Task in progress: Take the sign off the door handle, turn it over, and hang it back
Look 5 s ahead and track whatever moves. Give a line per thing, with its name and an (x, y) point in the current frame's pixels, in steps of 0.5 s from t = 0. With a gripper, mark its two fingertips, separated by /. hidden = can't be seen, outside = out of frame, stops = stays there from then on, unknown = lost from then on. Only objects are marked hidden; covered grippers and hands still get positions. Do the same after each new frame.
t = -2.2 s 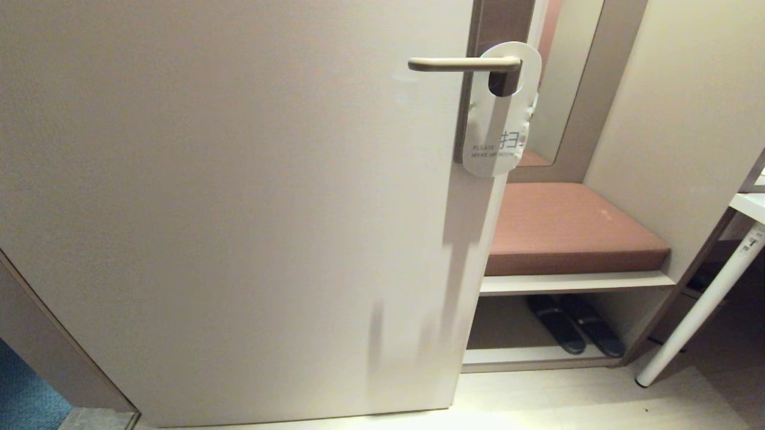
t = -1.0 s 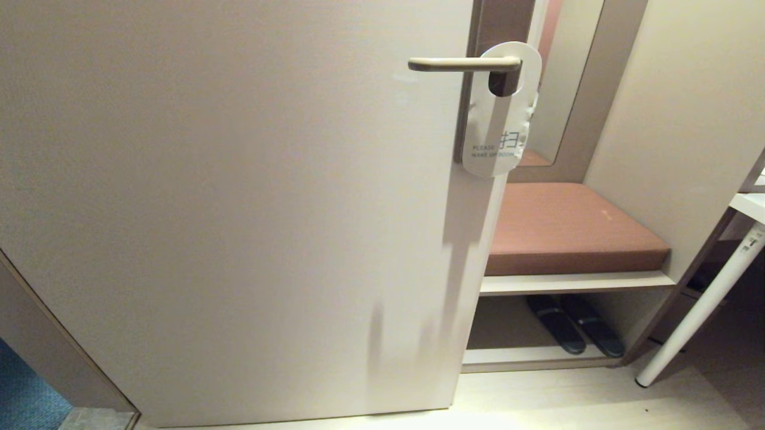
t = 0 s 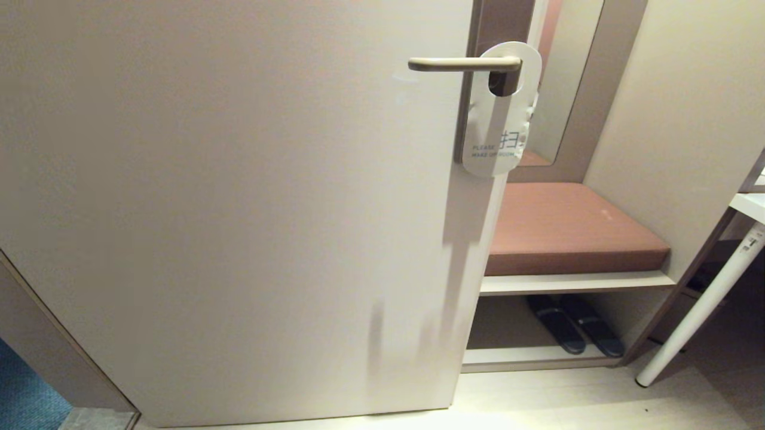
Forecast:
robot's right gripper: outside outside (657, 207)/(658, 207) (639, 168)/(639, 168) (613, 141)/(613, 141) (570, 152)/(570, 152) (522, 156)/(522, 156) (515, 152)/(515, 152) (529, 150)/(529, 150) (535, 154)/(535, 153) (537, 158)/(536, 148)

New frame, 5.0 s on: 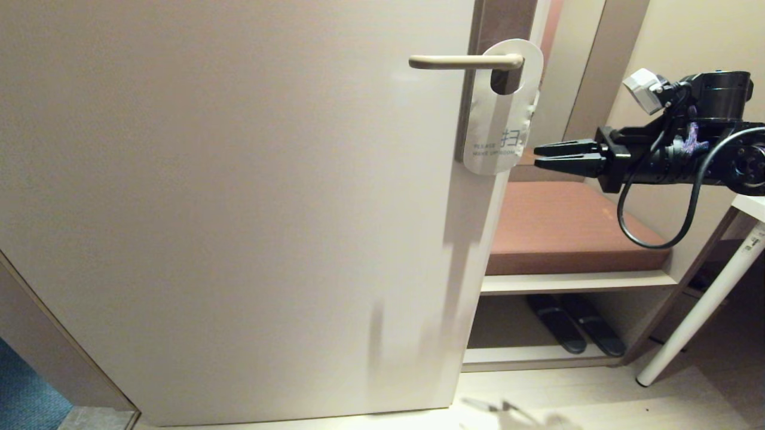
robot's right gripper: (537, 158)/(536, 148) (539, 166)/(536, 145) (537, 172)/(530, 145) (530, 177)/(521, 148) (529, 178)/(518, 149) (528, 177)/(516, 147) (521, 167)/(509, 142) (516, 170)/(501, 144) (507, 170)/(493, 144) (502, 166)/(489, 143) (498, 160)/(486, 140)

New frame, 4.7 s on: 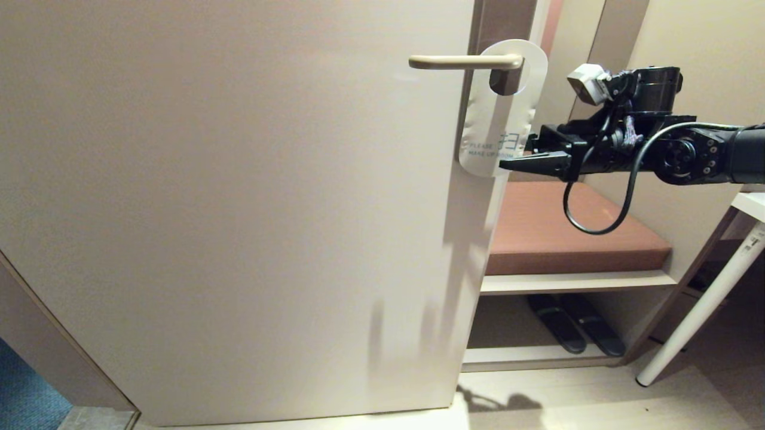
robot's right gripper: (501, 160)/(488, 139) (497, 161)/(485, 141) (495, 162)/(483, 142) (491, 162)/(478, 141) (491, 161)/(479, 140) (487, 148)/(486, 147) stops

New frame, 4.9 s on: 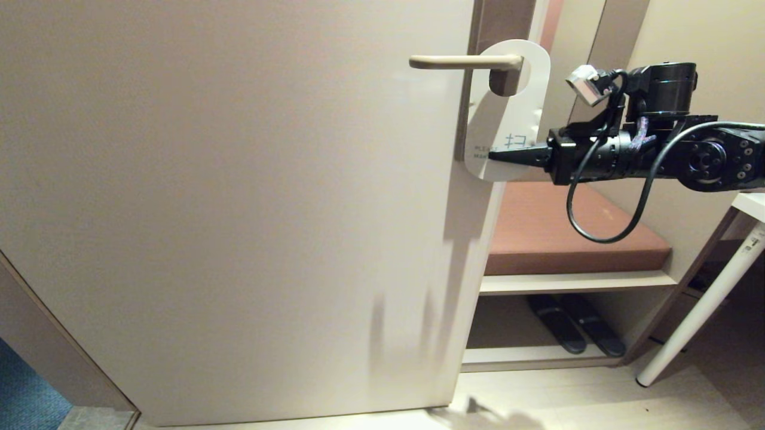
white door hanger sign: (508, 111) (508, 107) (507, 107) (500, 107) (497, 101) (499, 93) (497, 94) (487, 100) (471, 107) (460, 109) (452, 105)
robot's right gripper: (491, 152)/(491, 151) (490, 145)/(491, 145) (492, 147)/(492, 147) (482, 147)/(483, 146) (482, 139)/(483, 139) (477, 133)/(478, 133) (474, 137)/(475, 137) (463, 139)/(465, 139) (452, 147)/(454, 147) (443, 148)/(444, 148) (441, 148)/(443, 148)

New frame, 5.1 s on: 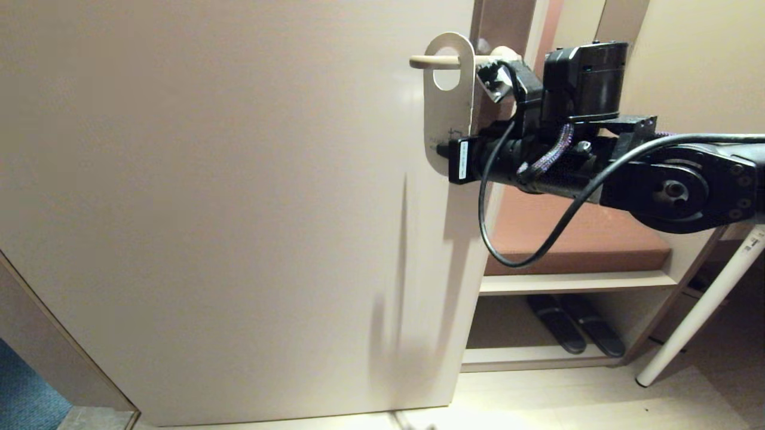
white door hanger sign: (449, 104) (436, 105) (424, 99) (410, 97) (413, 104) (443, 124) (535, 114) (664, 105) (754, 129) (764, 198) hidden
robot's right gripper: (438, 144)/(440, 144) (423, 149)/(425, 149) (407, 142)/(408, 142) (394, 142)/(396, 142) (397, 149)/(398, 149) (419, 181)/(421, 180) (500, 177)/(502, 176) (616, 157)/(618, 157) (726, 182)/(729, 182) outside outside

